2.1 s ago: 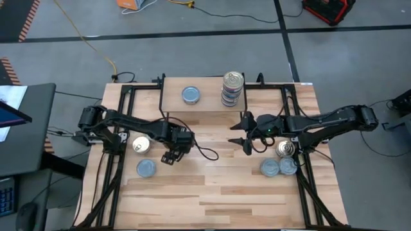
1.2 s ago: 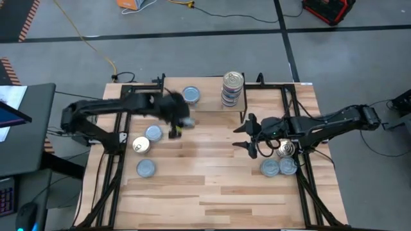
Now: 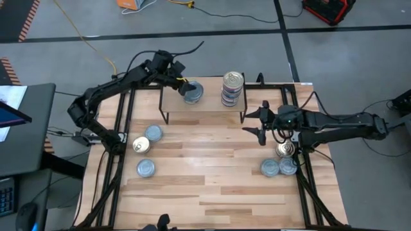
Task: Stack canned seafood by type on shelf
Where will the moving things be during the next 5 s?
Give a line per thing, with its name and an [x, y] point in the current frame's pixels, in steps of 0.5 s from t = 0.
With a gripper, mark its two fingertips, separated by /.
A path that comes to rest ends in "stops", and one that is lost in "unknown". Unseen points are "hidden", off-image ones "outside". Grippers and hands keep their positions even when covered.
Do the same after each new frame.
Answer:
gold-lidded can with blue label: [141, 145] [141, 145] [141, 145] [141, 145] [141, 145] hidden hidden hidden hidden hidden [184, 157]
robot's left gripper: [193, 86]/[195, 88] [193, 86]/[196, 88] [190, 84]/[194, 90] [189, 84]/[192, 94] [169, 127]/[170, 138] [142, 133]/[145, 143] [151, 139]/[153, 149] [148, 133]/[151, 143] [145, 136]/[146, 146] [183, 141]/[184, 152] [182, 159]/[178, 170]

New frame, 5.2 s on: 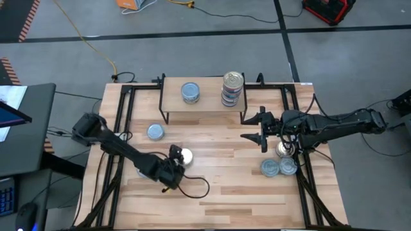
gold-lidded can with blue label: [184, 157] [192, 147] [199, 138] [199, 139] [198, 143] [197, 146] hidden [198, 148] hidden [200, 142] [208, 135]
robot's left gripper: [183, 156]/[180, 166] [188, 142]/[187, 151] [197, 138]/[196, 147] [198, 144]/[197, 149] [195, 149]/[195, 149] [194, 159]/[194, 159] [204, 148]/[203, 159] [201, 137]/[199, 151] [196, 143]/[193, 153] [196, 143]/[194, 150] [214, 124]/[213, 132]
robot's right gripper: [240, 135]/[241, 123] [240, 135]/[241, 123] [240, 135]/[241, 124] [240, 135]/[241, 124] [240, 135]/[241, 124] [240, 135]/[241, 124] [241, 138]/[241, 126] [242, 140]/[241, 128] [241, 140]/[241, 128] [241, 142]/[241, 130] [222, 140]/[223, 127]

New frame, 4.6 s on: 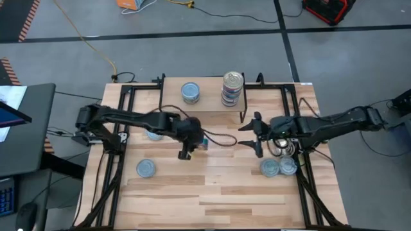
gold-lidded can with blue label: [200, 142] [210, 133] [219, 125] [218, 126] [216, 127] [216, 127] [216, 126] [223, 112] [233, 88] [234, 78] [231, 78]
robot's left gripper: [199, 139]/[198, 147] [217, 123]/[216, 132] [219, 121]/[218, 130] [219, 121]/[218, 130] [216, 122]/[215, 132] [216, 123]/[215, 133] [216, 124]/[215, 134] [208, 114]/[207, 131] [206, 127]/[207, 141] [202, 125]/[205, 138] [198, 121]/[203, 134]
robot's right gripper: [238, 143]/[238, 130] [219, 140]/[220, 126] [219, 135]/[221, 123] [221, 137]/[222, 124] [222, 137]/[224, 121] [220, 137]/[222, 120] [219, 133]/[220, 122] [224, 127]/[226, 116] [239, 92]/[242, 85] [234, 74]/[236, 72] [234, 75]/[236, 74]

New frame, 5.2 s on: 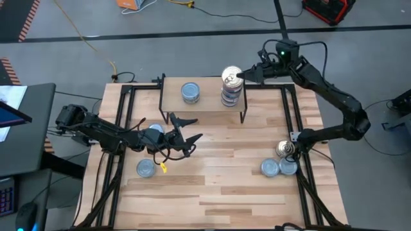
robot's left gripper: [198, 121]/[203, 134] [198, 121]/[203, 133] [198, 121]/[202, 133] [198, 121]/[202, 133] [198, 121]/[202, 133] [198, 121]/[202, 134] [194, 120]/[199, 133] [181, 136]/[182, 149] [163, 146]/[164, 158] [156, 135]/[161, 146] [155, 131]/[159, 140]
robot's right gripper: [236, 76]/[237, 75] [238, 76]/[240, 76] [240, 75]/[242, 75] [238, 79]/[241, 78] [241, 77]/[244, 77] [240, 78]/[243, 79] [244, 80]/[247, 78] [246, 117]/[249, 110] [240, 148]/[243, 138] [226, 164]/[228, 152] [220, 174]/[221, 162]

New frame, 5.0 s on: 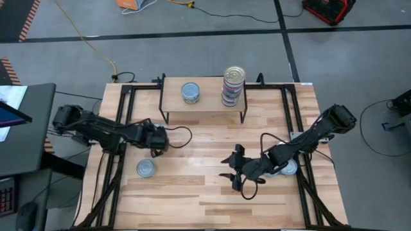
small blue-grey can: [157, 132] [167, 136] [183, 151] [184, 151] [183, 151] [183, 151] [184, 150] [186, 150] [186, 157] hidden hidden
robot's left gripper: [155, 131]/[159, 140] [169, 140]/[171, 150] [190, 153]/[188, 164] [186, 156]/[185, 168] [177, 158]/[175, 170] [182, 153]/[179, 162] [182, 157]/[182, 159] [181, 160]/[181, 160] [180, 169]/[180, 169] [191, 158]/[191, 169] [187, 149]/[186, 163]

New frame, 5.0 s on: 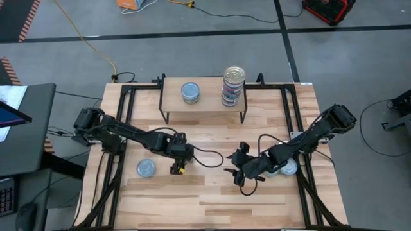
small blue-grey can: hidden [182, 159] [195, 116] [190, 88] stops
robot's left gripper: [187, 149]/[186, 163] [182, 156]/[181, 161] [193, 112]/[195, 117] [185, 81]/[187, 84] [189, 85]/[191, 87] [187, 86]/[189, 88] [186, 84]/[190, 89] [183, 74]/[189, 83] [184, 115]/[183, 129] [155, 156]/[156, 169] [149, 161]/[151, 173]
robot's right gripper: [224, 170]/[227, 158] [225, 172]/[227, 161] [227, 172]/[229, 161] [229, 148]/[232, 137] [236, 145]/[237, 133] [234, 142]/[236, 131] [233, 143]/[235, 131] [233, 143]/[235, 131] [234, 143]/[235, 131] [229, 141]/[231, 128] [227, 142]/[228, 130]

